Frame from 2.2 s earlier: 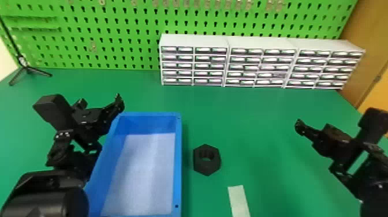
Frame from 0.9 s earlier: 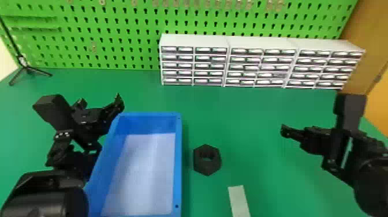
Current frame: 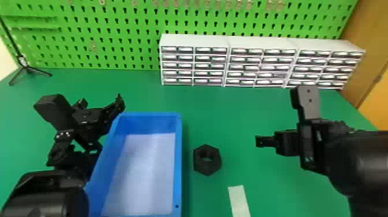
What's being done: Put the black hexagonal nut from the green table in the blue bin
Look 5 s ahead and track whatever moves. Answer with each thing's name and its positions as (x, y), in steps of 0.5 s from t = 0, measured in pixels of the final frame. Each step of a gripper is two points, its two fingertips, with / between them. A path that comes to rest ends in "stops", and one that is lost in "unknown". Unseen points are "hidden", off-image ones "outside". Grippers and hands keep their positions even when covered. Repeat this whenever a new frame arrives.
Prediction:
robot's right gripper: (257, 139)/(286, 136) (249, 141)/(277, 137) (244, 146)/(272, 141) (237, 148)/(265, 142) (234, 149)/(262, 142) (234, 148)/(261, 141) (235, 147)/(262, 140) (240, 146)/(268, 140) (240, 146)/(266, 140) (231, 153)/(256, 147) (227, 149)/(251, 141)

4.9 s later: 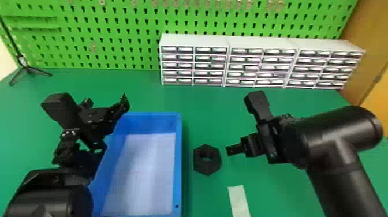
robot's right gripper: (228, 150)/(252, 143) (218, 142)/(241, 134) (205, 147)/(227, 137) (210, 149)/(232, 139) (210, 150)/(231, 141) (207, 150)/(228, 140) (206, 153)/(226, 143) (206, 156)/(227, 146) (206, 157)/(226, 147) (211, 155)/(218, 151) (210, 153)/(217, 149)

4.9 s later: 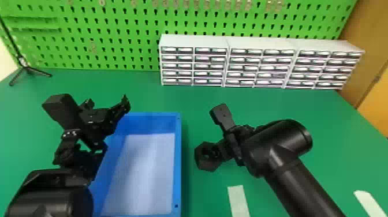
black hexagonal nut: (208, 156) (216, 145) (212, 127) (184, 118) (156, 109) (148, 116) (138, 154) (126, 181) (130, 180) stops
robot's left gripper: (91, 99)/(124, 95) (90, 100)/(122, 96) (89, 101)/(122, 97) (87, 101)/(120, 97) (87, 102)/(120, 97) (86, 101)/(119, 97) (85, 104)/(118, 99) stops
robot's right gripper: (210, 154)/(217, 150) (221, 141)/(226, 138) (225, 114)/(230, 112) (192, 89)/(198, 86) (162, 102)/(168, 98) (151, 109)/(158, 105) (148, 116)/(165, 103) (148, 115)/(166, 103) (156, 113)/(173, 101) (177, 107)/(195, 98) (213, 97)/(232, 92)

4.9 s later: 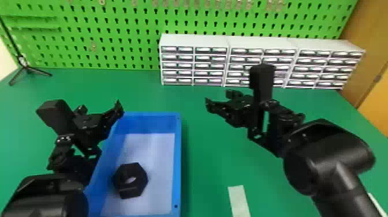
robot's right gripper: (206, 99)/(225, 92) (243, 99)/(262, 96) (277, 103)/(298, 102) (294, 115)/(314, 118) (298, 120)/(319, 124) (295, 116)/(315, 119) (294, 113)/(314, 116) (294, 111)/(313, 114) (293, 110)/(312, 113) (291, 112)/(311, 115) (289, 113)/(309, 115)

